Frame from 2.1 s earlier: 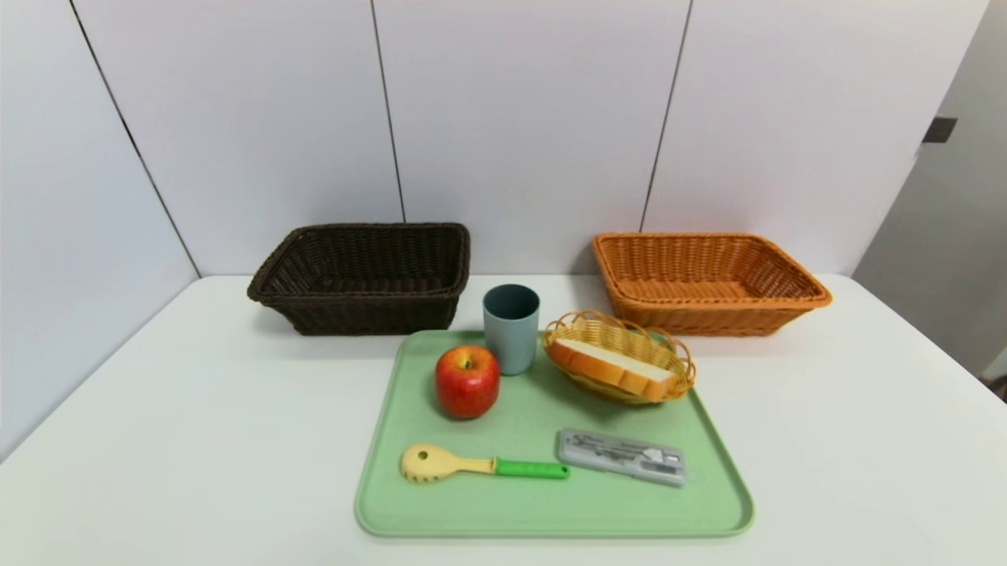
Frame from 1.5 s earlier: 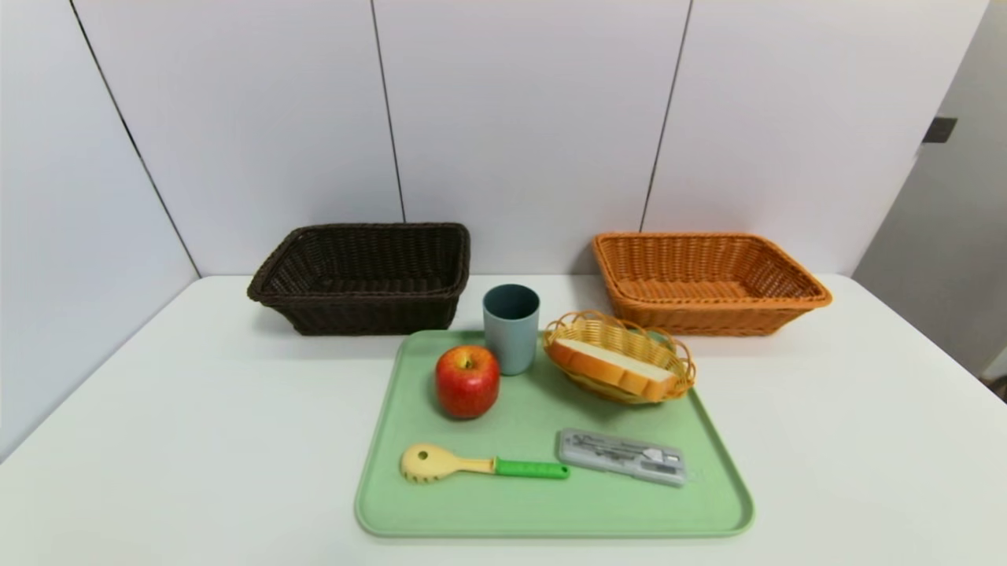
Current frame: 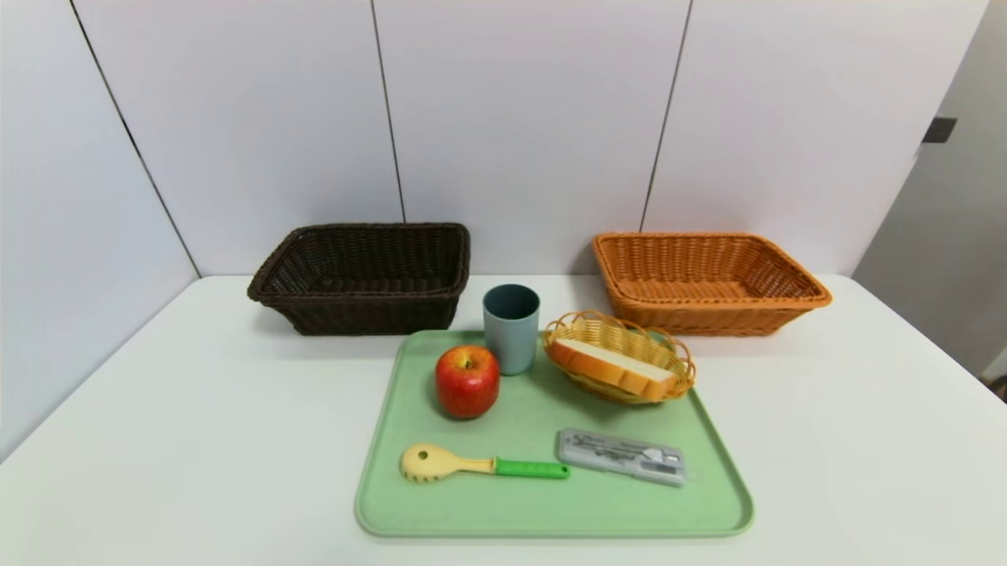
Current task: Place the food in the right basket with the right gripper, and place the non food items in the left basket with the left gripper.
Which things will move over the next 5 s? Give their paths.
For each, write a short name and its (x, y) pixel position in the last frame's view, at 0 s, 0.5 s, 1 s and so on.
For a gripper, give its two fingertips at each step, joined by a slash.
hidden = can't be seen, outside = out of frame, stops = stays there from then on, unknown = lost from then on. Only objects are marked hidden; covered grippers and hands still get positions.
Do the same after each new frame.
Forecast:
robot's left gripper: outside outside/(53, 533) outside/(96, 410) (5, 420)/(112, 429) outside/(103, 453) outside/(105, 457) outside/(102, 467) outside/(98, 475) outside/(101, 486) (2, 476)/(105, 494) (3, 485)/(105, 504)
robot's right gripper: outside outside (1000, 334)/outside (947, 320)/outside (848, 338)/(929, 314) (637, 340)/(714, 303) (507, 400)/(598, 357) (445, 416)/(543, 376) (423, 421)/(517, 386) (427, 413)/(514, 384) (431, 400)/(512, 378)

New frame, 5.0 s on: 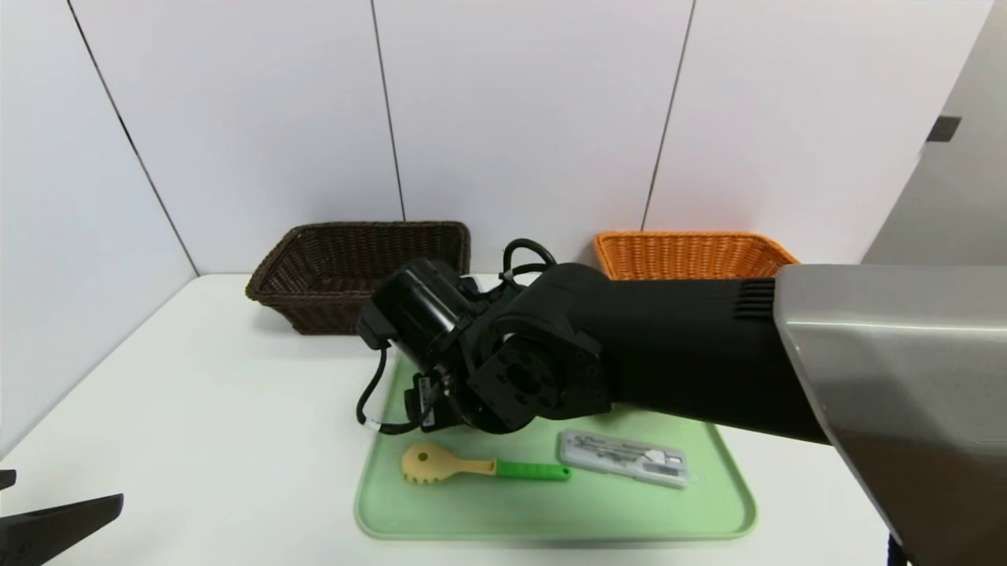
red apple: hidden hidden hidden hidden (453, 285) (503, 275) (586, 259) (669, 243) (692, 250) (685, 269) (684, 274)
robot's right gripper: (431, 400)/(512, 378) (432, 393)/(510, 373) (441, 389)/(496, 374) (440, 388)/(494, 373) (422, 345)/(485, 330) (488, 236)/(553, 232) (614, 189)/(671, 193) (673, 220)/(724, 222) (676, 254)/(721, 256) (665, 271)/(716, 273) (664, 266)/(723, 268)

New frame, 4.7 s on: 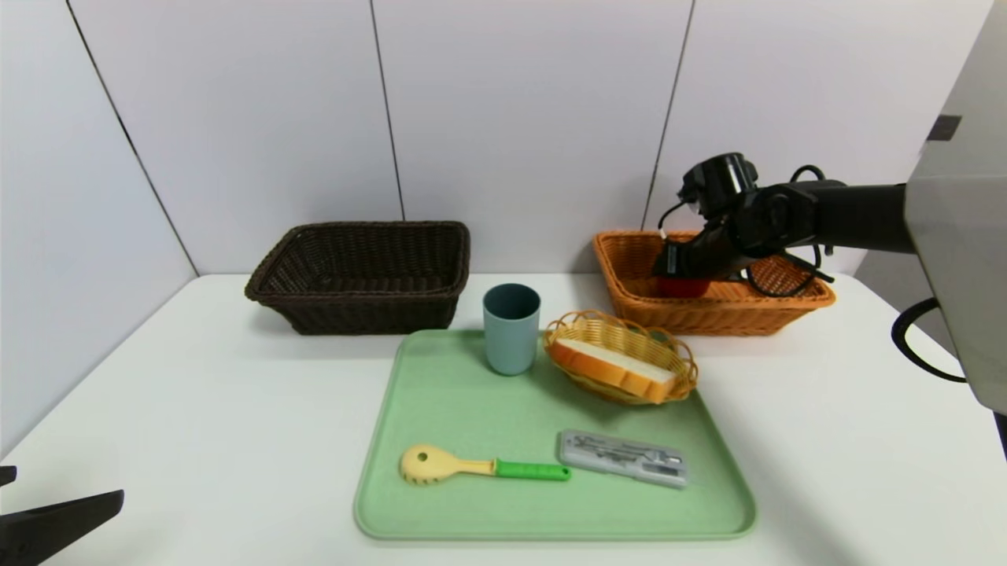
robot's left gripper: (3, 481)/(106, 500) (2, 481)/(104, 500) (6, 442)/(110, 457) (118, 375)/(197, 397) (246, 326)/(312, 352) (378, 293)/(432, 338) (443, 338)/(469, 420) (494, 382)/(516, 470) (501, 414)/(520, 505) (503, 423)/(518, 514) (498, 423)/(510, 511)
robot's right gripper: (664, 273)/(717, 274) (670, 252)/(733, 254) (726, 205)/(809, 208) (832, 243)/(946, 242) (889, 282)/(1000, 284) (874, 316)/(969, 315) (854, 341)/(943, 337) (848, 353)/(939, 349) (849, 365)/(940, 361) (851, 380)/(942, 375) (851, 389)/(942, 383)

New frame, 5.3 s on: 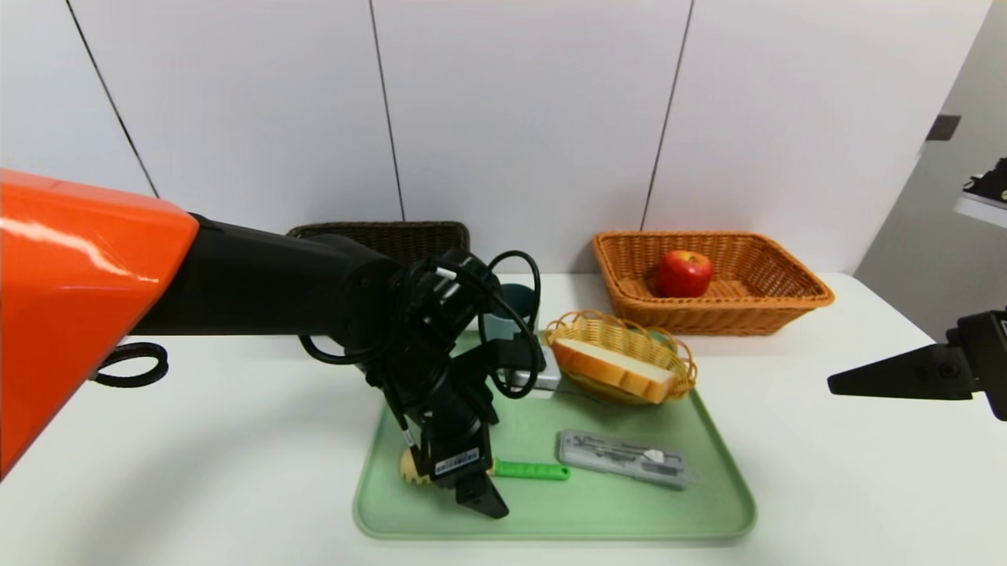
pasta spoon with green handle: (478, 465) (478, 465) (478, 465) (478, 465) (478, 465) (478, 464) (477, 454) (474, 434) (447, 382) (372, 301) (329, 246)
robot's left gripper: (495, 423)/(507, 509) (496, 423)/(504, 510) (495, 422)/(503, 509) (497, 419)/(502, 507) (495, 419)/(500, 507) (495, 430)/(499, 492) (495, 454)/(495, 459) (493, 435)/(493, 441) (477, 382)/(478, 389) (383, 283)/(386, 288) (344, 215)/(348, 219)

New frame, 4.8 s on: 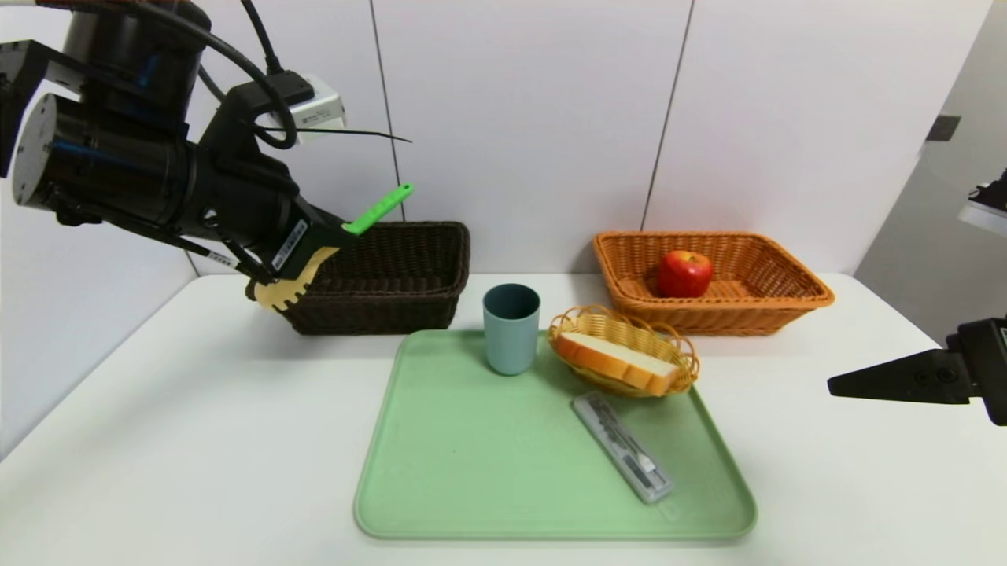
pasta spoon with green handle: (327, 252) (331, 238) (338, 239) (348, 263) (359, 286) (362, 292) (362, 292) (362, 292) (362, 292) hidden (362, 292)
robot's left gripper: (349, 234)/(352, 238) (344, 208)/(346, 211) (353, 234)/(354, 238) (362, 256)/(363, 260) (362, 246)/(369, 270) (351, 211)/(383, 244) (340, 194)/(399, 214) (358, 249)/(438, 273) (408, 332)/(486, 372) (460, 322)/(538, 357) (485, 330)/(557, 363)
robot's right gripper: (850, 394)/(940, 390) (861, 391)/(952, 388) (873, 392)/(964, 390) (878, 393)/(969, 391) (879, 392)/(970, 390) (880, 389)/(971, 388) (879, 382)/(969, 381) (878, 386)/(965, 385) (880, 388)/(967, 386) (878, 390)/(966, 388) (878, 398)/(967, 395)

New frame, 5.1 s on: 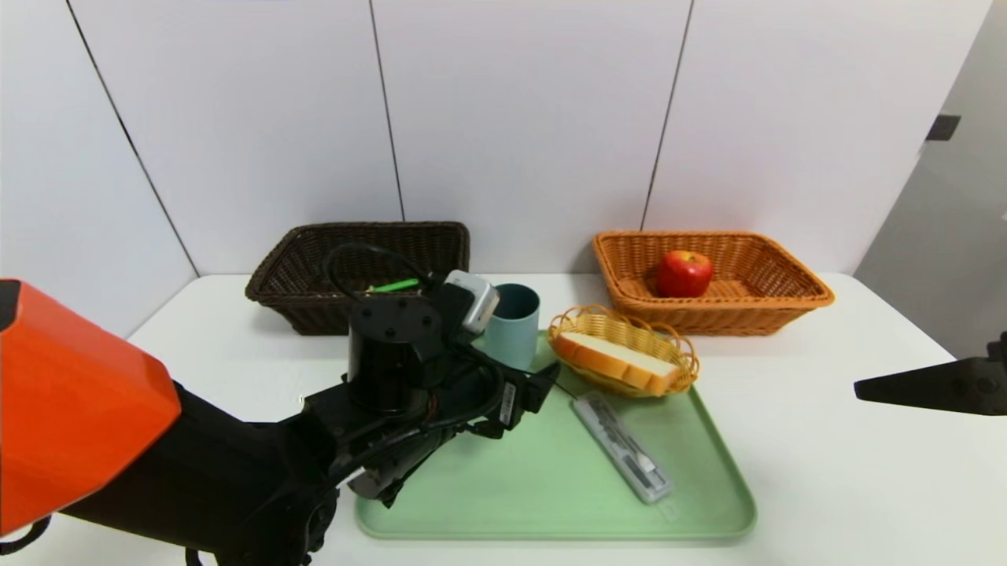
blue-grey cup: (510, 329) (510, 329) (510, 329) (510, 329) (509, 328) (508, 327) (510, 310) (513, 288) (479, 250) (393, 194) (370, 224)
robot's left gripper: (485, 332)/(556, 365) (471, 335)/(538, 363) (477, 330)/(542, 356) (475, 323)/(536, 349) (481, 312)/(542, 338) (485, 308)/(545, 332) (494, 310)/(534, 327) (505, 297)/(547, 317) (481, 232)/(528, 248) (381, 181)/(425, 189) (354, 212)/(394, 217)

